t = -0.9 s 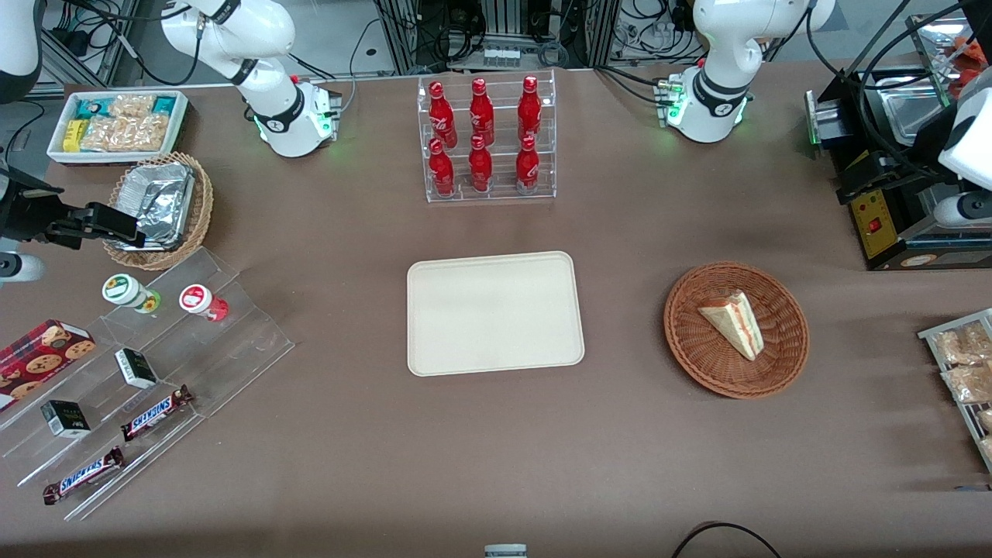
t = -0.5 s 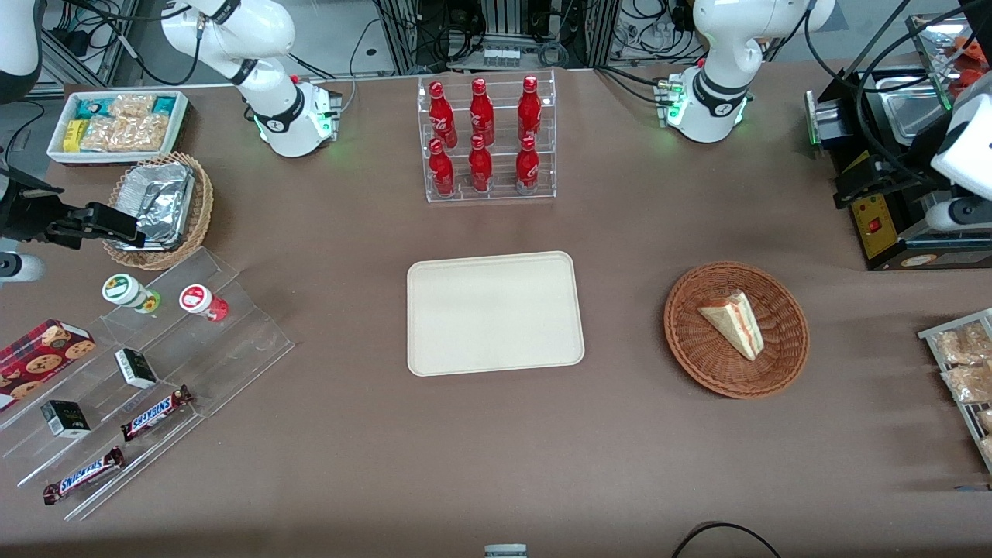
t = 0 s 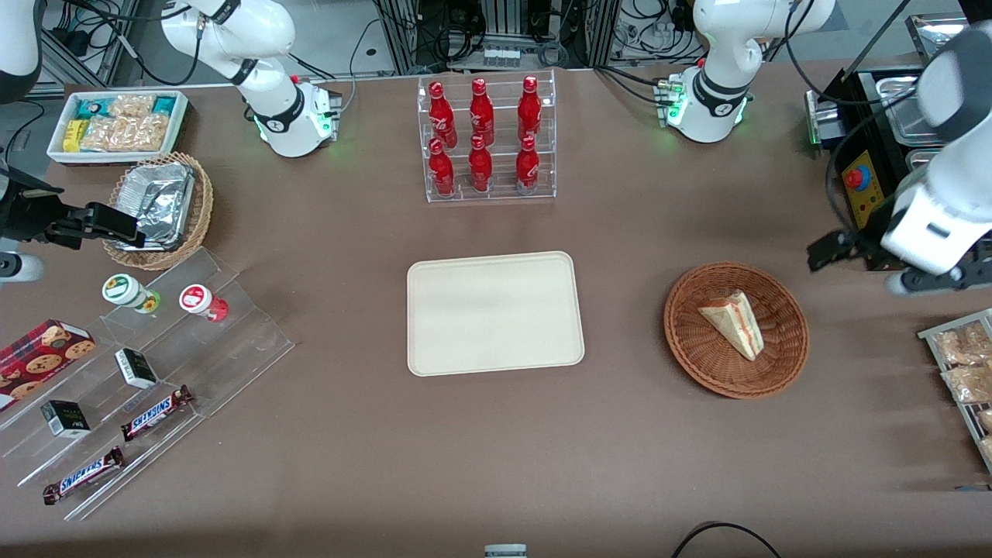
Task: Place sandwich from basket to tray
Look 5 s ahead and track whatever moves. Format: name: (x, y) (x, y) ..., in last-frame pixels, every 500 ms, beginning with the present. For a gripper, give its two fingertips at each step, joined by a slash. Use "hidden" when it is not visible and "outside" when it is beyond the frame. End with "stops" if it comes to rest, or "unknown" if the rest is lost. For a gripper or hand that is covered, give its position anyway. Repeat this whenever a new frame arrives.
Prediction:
triangular sandwich: (735, 322) (735, 322) (735, 322) (735, 322) (735, 322) (735, 322) (742, 320) (672, 308) (558, 304) (515, 306) (496, 309)
gripper: (814, 265)/(871, 257) (770, 316)/(809, 295) (744, 327)/(777, 305) (737, 324)/(770, 301) (725, 323)/(758, 301) (722, 321)/(748, 304) (739, 308)/(751, 302) (668, 285)/(676, 284) (543, 280)/(552, 279) (497, 290)/(505, 290) (494, 295)/(501, 295)

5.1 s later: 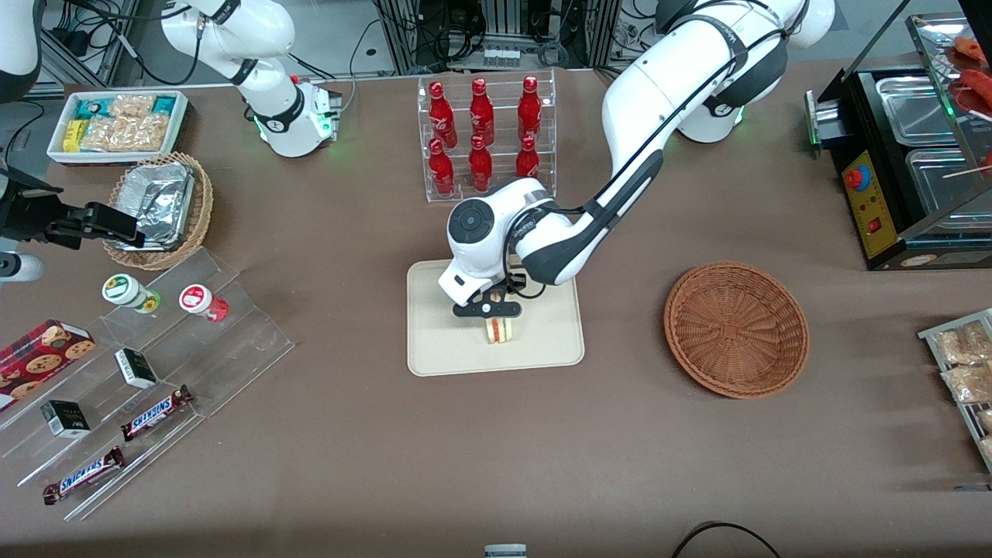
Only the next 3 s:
gripper: (493, 296)/(502, 296) (479, 300)/(514, 298) (537, 293)/(588, 277) (686, 255)/(746, 238) (781, 225)/(845, 211) (831, 204)/(895, 191) (834, 215)/(898, 203)

